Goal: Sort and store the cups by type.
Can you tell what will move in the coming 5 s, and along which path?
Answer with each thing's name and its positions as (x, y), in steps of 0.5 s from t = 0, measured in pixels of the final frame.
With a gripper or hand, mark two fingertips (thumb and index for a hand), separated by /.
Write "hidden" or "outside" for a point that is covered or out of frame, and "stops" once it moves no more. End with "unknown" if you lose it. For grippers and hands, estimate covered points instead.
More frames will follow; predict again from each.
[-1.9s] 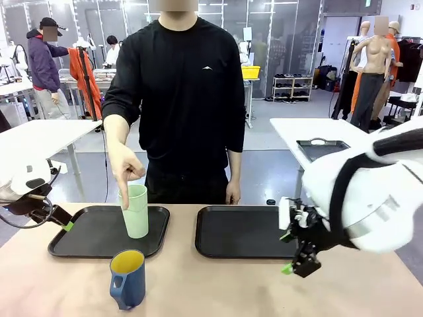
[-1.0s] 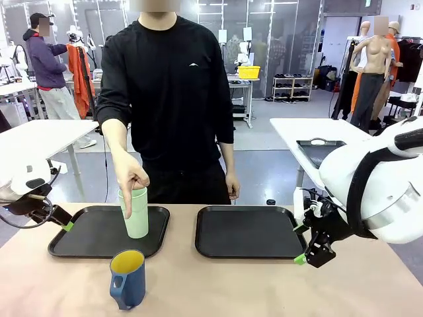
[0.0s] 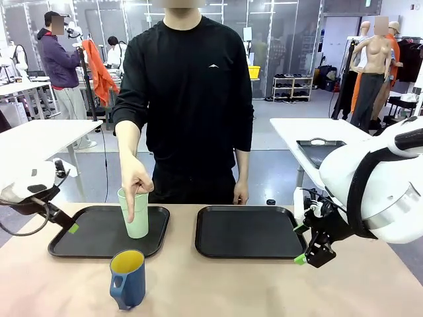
robot's left gripper: (74, 230)/(55, 217) (50, 246)/(44, 224) (18, 257)/(22, 230) (20, 256)/(25, 229) (16, 275)/(27, 248) (10, 294)/(25, 265) (13, 297)/(32, 268) (14, 285)/(38, 255) (12, 282)/(42, 254) (12, 282)/(42, 254) (18, 281)/(47, 253)

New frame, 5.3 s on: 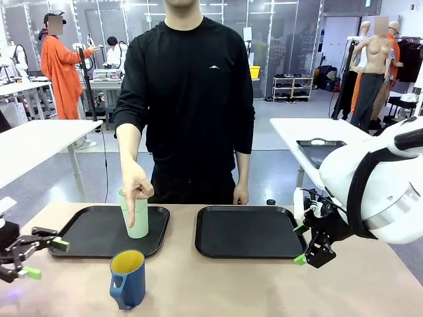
blue mug with yellow interior: (128, 279) (128, 279) (128, 279) (128, 279) (128, 279) (128, 279) (129, 278) (131, 278) (132, 277) (134, 276) (158, 266)
hand on the left: (145, 194)/(130, 227) (147, 194)/(133, 227) (149, 193)/(136, 226) (151, 193)/(139, 226) (153, 194)/(140, 228) (152, 195)/(140, 228) (152, 195)/(140, 228) (152, 195)/(140, 228) (152, 194)/(142, 220) (154, 193)/(147, 201) (152, 196)/(148, 198)
robot's left gripper: (44, 276)/(70, 248) (73, 278)/(96, 251) (90, 280)/(110, 253) (103, 282)/(122, 255) (110, 284)/(129, 257) (119, 288)/(137, 262) (124, 293)/(143, 266) (131, 295)/(150, 268) (140, 290)/(151, 274) (139, 288)/(150, 273) (163, 280)/(176, 260)

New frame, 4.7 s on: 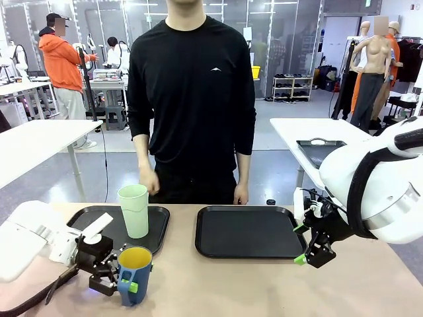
blue mug with yellow interior: (134, 275) (174, 260) (184, 260) (196, 258) (219, 246) (243, 227) (248, 214) (249, 209) (243, 216) (237, 221) (236, 223)
hand on the left: (154, 192)/(149, 193) (150, 198)/(147, 201) stops
robot's left gripper: (140, 289)/(154, 269) (183, 274)/(194, 255) (199, 273)/(208, 253) (199, 273)/(208, 253) (236, 256)/(236, 238) (266, 229)/(260, 213) (268, 211)/(259, 198) (262, 214)/(254, 200) (256, 222)/(247, 208) (249, 224)/(240, 212) (248, 227)/(239, 214)

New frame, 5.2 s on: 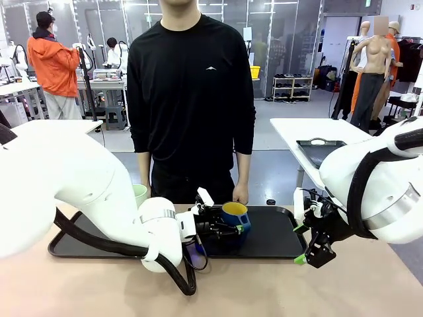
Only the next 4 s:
robot's left gripper: (247, 228)/(237, 214) (245, 233)/(233, 217) (236, 227)/(224, 212) (230, 228)/(218, 213) (233, 236)/(221, 219) (221, 230)/(210, 214) (216, 236)/(205, 219) stops

